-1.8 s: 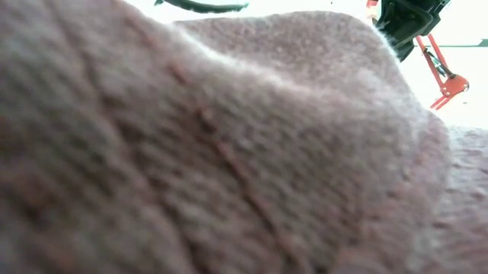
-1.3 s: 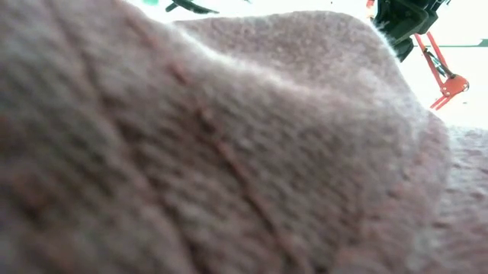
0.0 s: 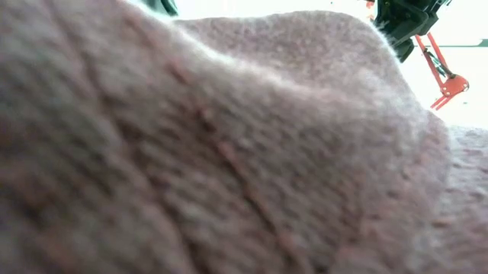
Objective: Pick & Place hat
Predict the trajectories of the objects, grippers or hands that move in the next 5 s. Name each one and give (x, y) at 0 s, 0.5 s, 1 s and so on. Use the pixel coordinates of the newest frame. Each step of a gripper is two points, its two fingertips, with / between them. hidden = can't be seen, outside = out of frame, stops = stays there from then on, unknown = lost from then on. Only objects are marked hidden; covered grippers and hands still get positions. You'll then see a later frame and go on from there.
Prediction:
robot's left gripper: (196, 139)/(197, 156) (208, 134)/(208, 135) (227, 35)/(227, 36) outside outside (203, 4)/(203, 5) (213, 8)/(213, 8) outside outside (206, 36)/(207, 37) (214, 54)/(214, 55)
robot's right gripper: (354, 64)/(353, 67) (357, 70)/(356, 73) (359, 75)/(358, 78) (366, 83)/(365, 85) (358, 81)/(357, 83) (345, 77)/(346, 79) (344, 77)/(345, 78) (339, 72)/(340, 74) stops

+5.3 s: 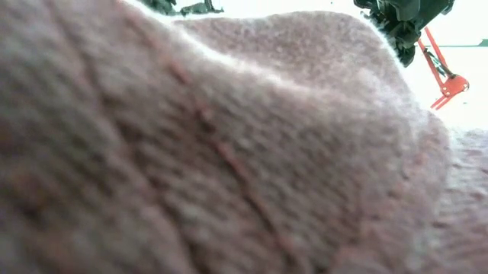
robot's left gripper: (220, 66)/(220, 67) (221, 69)/(221, 72) (221, 65)/(225, 73) (222, 79)/(227, 85) (226, 72)/(229, 79) (224, 69)/(228, 76) (181, 48)/(178, 49) (55, 75)/(41, 78) (41, 109)/(23, 118) (41, 124)/(23, 136) (40, 136)/(25, 150)
robot's right gripper: (338, 72)/(340, 74) (339, 73)/(340, 75) (340, 75)/(342, 77) (347, 85)/(348, 86) (347, 85)/(348, 87) (349, 88)/(350, 89) (355, 91)/(356, 93) (350, 85)/(350, 87) (344, 80)/(345, 82) stops

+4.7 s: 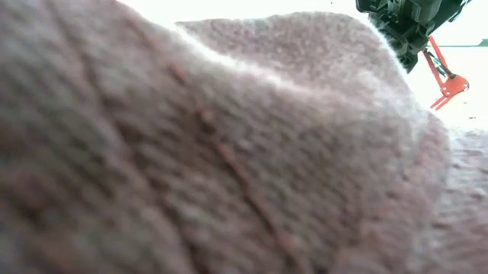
robot's left gripper: (41, 131)/(24, 144) (47, 137)/(36, 152) (47, 156)/(35, 171) (43, 148)/(29, 164) (70, 142)/(65, 157) (73, 143)/(73, 156) (82, 145)/(79, 158) (75, 140)/(74, 152) (124, 133)/(121, 145) (115, 98)/(111, 108) (103, 97)/(96, 106)
robot's right gripper: (342, 77)/(343, 79) (339, 76)/(340, 78) (339, 76)/(340, 78) (339, 76)/(340, 79) (339, 77)/(340, 79) (339, 77)/(341, 79) (340, 78)/(341, 80) (341, 80)/(342, 82) (340, 77)/(341, 80) (336, 67)/(338, 69) (323, 28)/(324, 31)

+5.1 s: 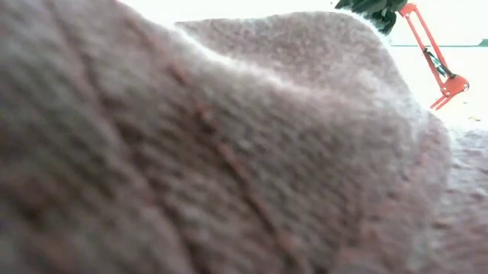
robot's left gripper: (96, 101)/(87, 110) (72, 133)/(65, 143) (77, 128)/(70, 138) (77, 134)/(71, 148) (70, 145)/(64, 160) (83, 145)/(77, 162) (94, 144)/(93, 146) (86, 116)/(86, 116) (94, 102)/(94, 102) (73, 72)/(73, 72) outside
robot's right gripper: (323, 28)/(324, 31) (317, 22)/(317, 26) stops

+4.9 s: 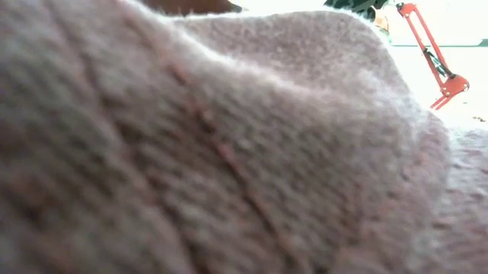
robot's right gripper: (314, 22)/(313, 26) (314, 22)/(314, 25) outside outside outside outside outside outside outside outside outside

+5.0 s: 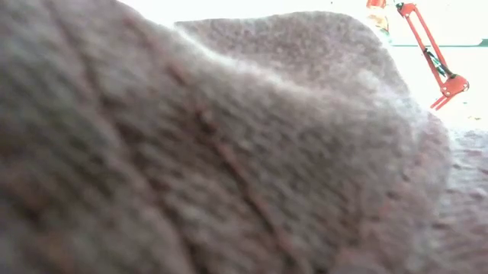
brown fabric hat: hidden hidden hidden hidden (219, 4) (245, 4) (255, 5) (204, 5) (190, 5) (200, 5) (201, 5)
robot's right gripper: outside outside outside outside (336, 3)/(336, 4) (340, 11)/(341, 12) (338, 9)/(339, 11) outside/(329, 2) outside outside outside

